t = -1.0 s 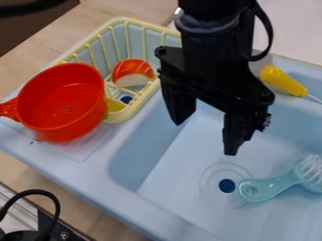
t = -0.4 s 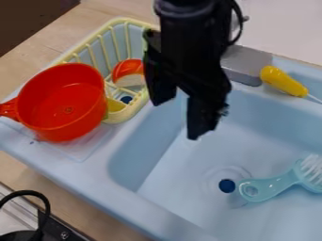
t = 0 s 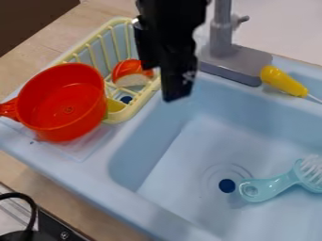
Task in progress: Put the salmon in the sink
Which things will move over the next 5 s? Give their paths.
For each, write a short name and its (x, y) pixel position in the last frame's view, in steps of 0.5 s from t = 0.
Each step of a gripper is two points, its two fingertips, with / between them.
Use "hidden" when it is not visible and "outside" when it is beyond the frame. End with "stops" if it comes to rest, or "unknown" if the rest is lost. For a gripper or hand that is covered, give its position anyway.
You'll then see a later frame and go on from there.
salmon sushi: (133, 74) (133, 74) (133, 74) (133, 74) (133, 75) (134, 76) (135, 71) (131, 55) (127, 39) (146, 49) (196, 94)
black robot gripper: (148, 67)/(173, 99) (135, 64)/(157, 92) (123, 60)/(141, 85) (110, 56)/(125, 77) (114, 62)/(127, 83) (119, 68)/(130, 89) (121, 67)/(129, 84) (116, 53)/(125, 70) (112, 39)/(121, 56) (129, 50)/(138, 68) (179, 92)/(186, 113)

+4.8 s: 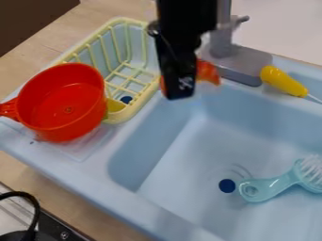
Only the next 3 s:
salmon sushi: (190, 77) (205, 119) (211, 145) (203, 149) (199, 151) stops
black robot gripper: (172, 76)/(180, 97) (189, 117)/(196, 138) (194, 143)/(204, 165) (183, 146)/(201, 172) (174, 144)/(199, 176) (173, 129)/(200, 163) (176, 113)/(202, 149)

